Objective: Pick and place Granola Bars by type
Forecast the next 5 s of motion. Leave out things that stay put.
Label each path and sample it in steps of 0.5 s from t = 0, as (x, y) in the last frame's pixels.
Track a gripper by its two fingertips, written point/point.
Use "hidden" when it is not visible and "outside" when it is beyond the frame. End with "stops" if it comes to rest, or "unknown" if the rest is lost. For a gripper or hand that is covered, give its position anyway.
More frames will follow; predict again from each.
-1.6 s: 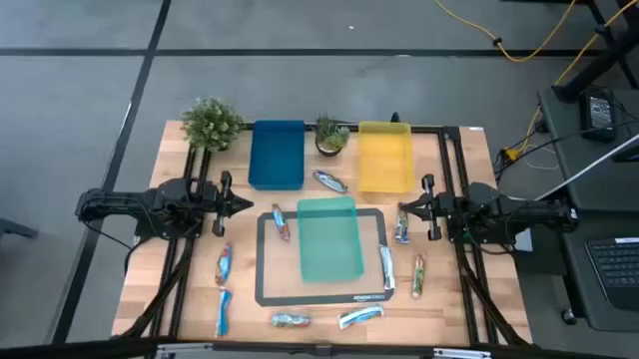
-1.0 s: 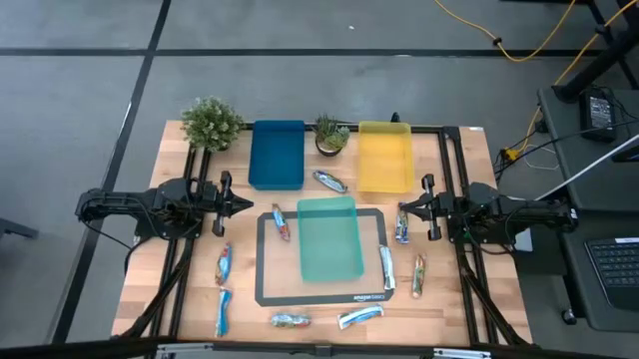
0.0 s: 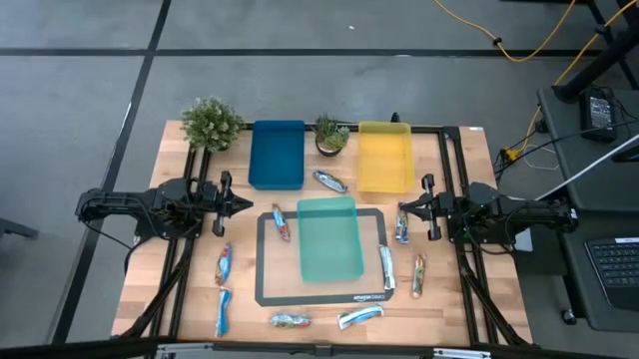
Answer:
robot's left gripper: (253, 204)/(253, 205) (253, 204)/(253, 204) (253, 204)/(253, 204) (253, 204)/(253, 205) (253, 204)/(253, 204) (252, 194)/(252, 194) (243, 166)/(243, 166) (253, 169)/(253, 170) (275, 188)/(275, 200) (283, 206)/(276, 222) (282, 219)/(273, 232)

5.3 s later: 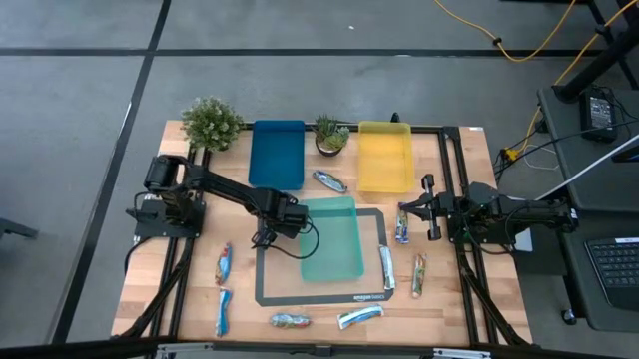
small blue and red granola bar: hidden hidden hidden hidden (284, 171) (277, 131) (278, 136) hidden hidden (283, 157) (284, 160)
robot's left gripper: (284, 220)/(276, 233) (282, 221)/(278, 228) (275, 222)/(274, 223) (284, 202)/(283, 203) (285, 173)/(285, 174) (283, 135)/(284, 135) (282, 139)/(282, 140) (285, 156)/(285, 157) stops

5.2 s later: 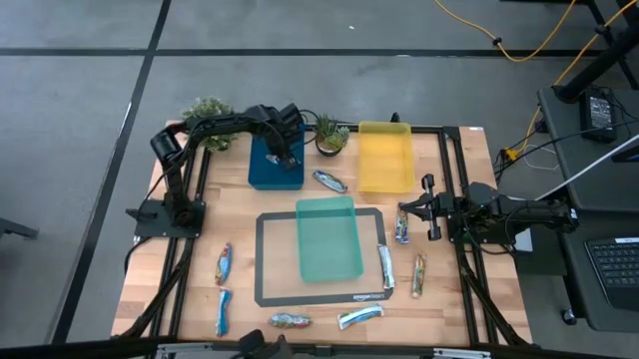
robot's left gripper: (285, 157)/(288, 162) (289, 154)/(292, 160) (286, 161)/(288, 167) (275, 195)/(276, 202) (260, 225)/(260, 231) (242, 241)/(244, 246) (229, 253)/(232, 258) (212, 260)/(218, 264) (210, 267)/(222, 274) (211, 269)/(223, 277) (216, 272)/(227, 279)

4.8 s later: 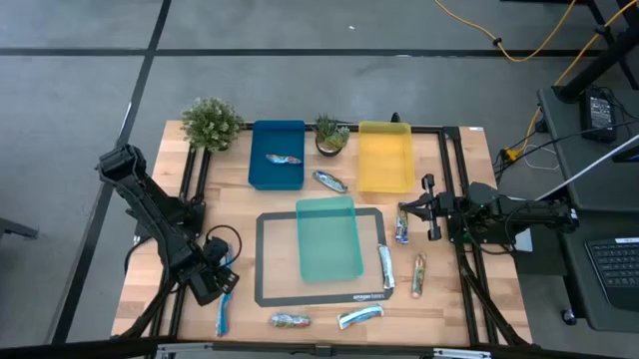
blue and orange granola bar: (224, 263) (224, 263) (224, 263) (225, 264) (233, 266) (256, 258) (278, 251) (282, 225) (282, 195) (282, 169) (284, 163)
robot's left gripper: (214, 271)/(226, 279) (217, 272)/(228, 279) (219, 274)/(229, 281) (223, 278)/(228, 281) (236, 283)/(238, 285) (265, 273)/(267, 276) (280, 261)/(281, 265) (287, 234)/(287, 238) (285, 199)/(286, 201) (280, 175)/(281, 177) (279, 147)/(281, 149)

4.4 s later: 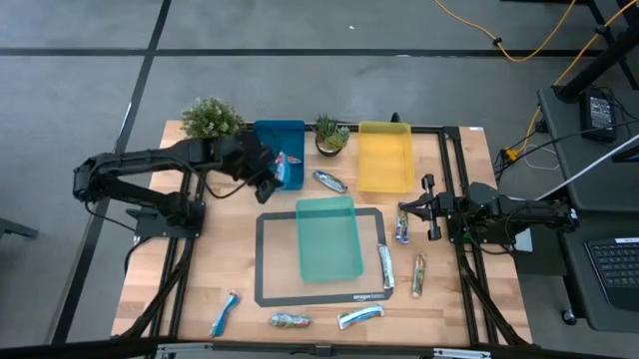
blue and orange granola bar: (282, 171) (283, 164) (285, 158) (287, 152) (287, 156) (287, 160) stops
robot's left gripper: (281, 181)/(283, 183) (278, 150)/(279, 153) (281, 151)/(282, 154) (283, 155)/(284, 158) (285, 162)/(286, 164) (284, 167)/(285, 169) (283, 170)/(284, 173) (275, 162)/(279, 171) (272, 154)/(277, 164) (265, 191)/(263, 203) (235, 229)/(232, 242)

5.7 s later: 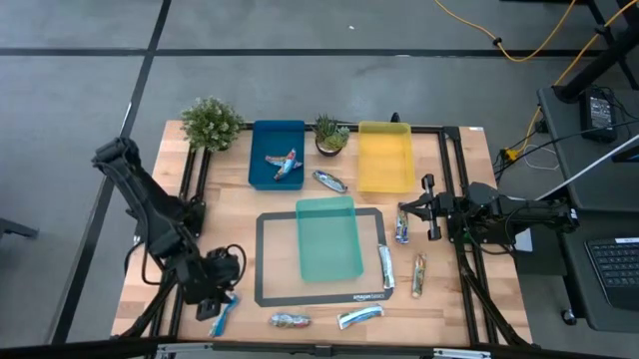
bright blue granola bar: (224, 314) (224, 314) (224, 314) (224, 314) (224, 314) (224, 314) (239, 294) (251, 268) (270, 210) (273, 181) (273, 161)
robot's left gripper: (233, 292)/(232, 302) (220, 307)/(224, 316) (220, 306)/(228, 319) (225, 306)/(236, 320) (222, 306)/(234, 319) (224, 311)/(228, 315) (241, 299)/(241, 300) (258, 264)/(258, 265) (278, 216)/(279, 216) (277, 172)/(277, 172) (282, 159)/(283, 160)

